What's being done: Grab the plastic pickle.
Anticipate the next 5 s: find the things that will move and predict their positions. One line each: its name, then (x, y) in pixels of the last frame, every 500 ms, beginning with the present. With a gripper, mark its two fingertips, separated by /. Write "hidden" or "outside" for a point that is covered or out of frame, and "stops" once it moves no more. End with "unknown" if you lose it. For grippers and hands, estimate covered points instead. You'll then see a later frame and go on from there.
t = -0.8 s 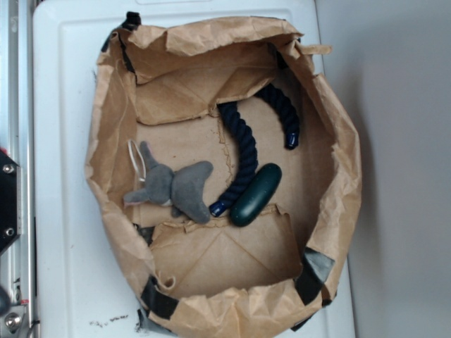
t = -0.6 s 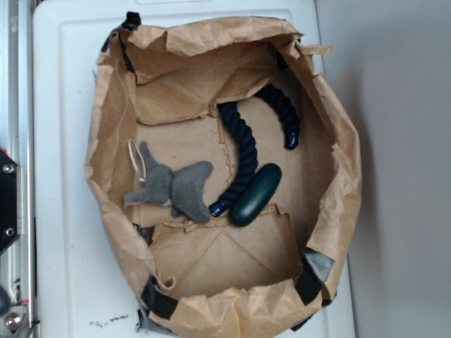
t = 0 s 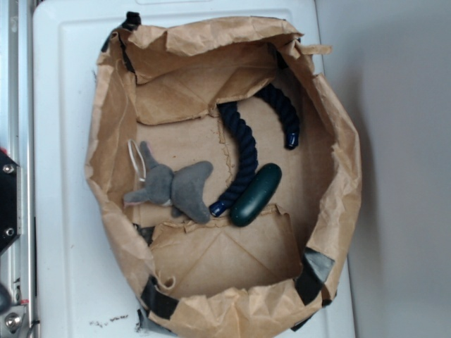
black robot gripper: outside outside outside outside (251, 197)/(214, 143) (263, 190)/(221, 141) (258, 189)/(216, 142) (265, 202)/(220, 156) (274, 212)/(228, 166) (259, 202)/(216, 157) (241, 211)/(204, 163)

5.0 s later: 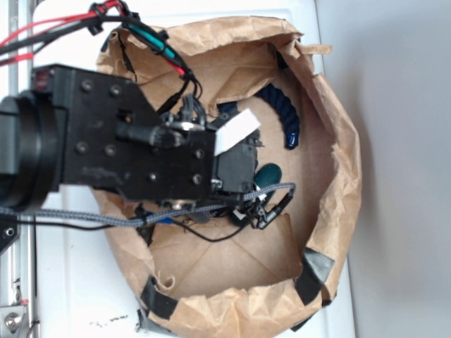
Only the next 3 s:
dark green plastic pickle: (256, 194) (257, 194) (257, 194) (258, 193) (261, 184) (250, 175) (237, 170)
black robot gripper: (241, 211)/(204, 163) (245, 220)/(211, 170) (266, 230)/(226, 181) (280, 235)/(235, 188) (266, 220)/(219, 180) (249, 213)/(209, 176) (238, 213)/(204, 176)

